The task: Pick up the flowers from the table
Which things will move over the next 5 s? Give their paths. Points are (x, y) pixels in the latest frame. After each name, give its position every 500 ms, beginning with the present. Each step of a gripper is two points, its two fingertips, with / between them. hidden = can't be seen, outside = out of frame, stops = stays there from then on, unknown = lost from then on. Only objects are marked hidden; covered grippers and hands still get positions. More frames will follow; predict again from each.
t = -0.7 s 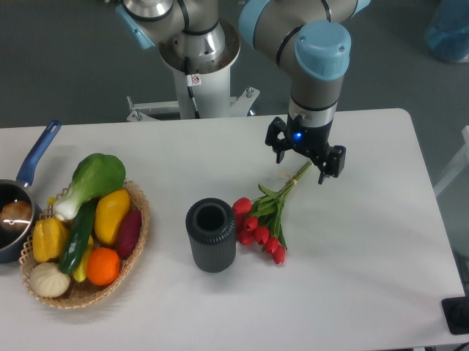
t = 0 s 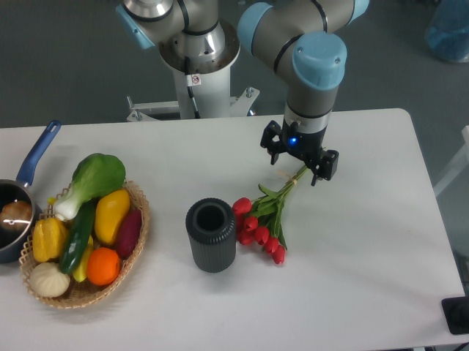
red tulip bouquet: (267, 219) (267, 219) (267, 219) (267, 219) (267, 219) (267, 219) (268, 220) (269, 221) (280, 222) (308, 224) (333, 227)
gripper: (315, 182)/(277, 163) (301, 188)/(269, 166) (298, 200)/(269, 176) (299, 203)/(270, 179) (301, 206)/(272, 182) (291, 209)/(262, 186) (292, 214)/(263, 191) (276, 207)/(273, 205) (281, 207)/(281, 207) (318, 205)/(318, 205) (345, 210)/(345, 210)

